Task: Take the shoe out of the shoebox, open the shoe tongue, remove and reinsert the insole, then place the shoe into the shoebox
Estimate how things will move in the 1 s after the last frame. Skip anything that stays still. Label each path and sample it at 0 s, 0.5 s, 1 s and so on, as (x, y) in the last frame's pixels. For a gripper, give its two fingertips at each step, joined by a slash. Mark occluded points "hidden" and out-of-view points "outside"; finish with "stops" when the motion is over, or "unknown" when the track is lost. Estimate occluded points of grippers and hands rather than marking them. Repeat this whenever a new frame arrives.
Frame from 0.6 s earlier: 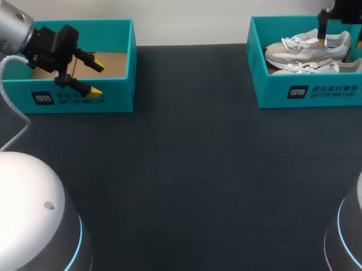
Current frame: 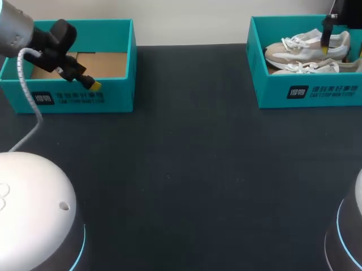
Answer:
robot's left gripper: (86, 75)/(99, 89) (75, 80)/(98, 85) (64, 73)/(93, 72)
robot's right gripper: (325, 58)/(356, 59) (335, 59)/outside (344, 54)/outside

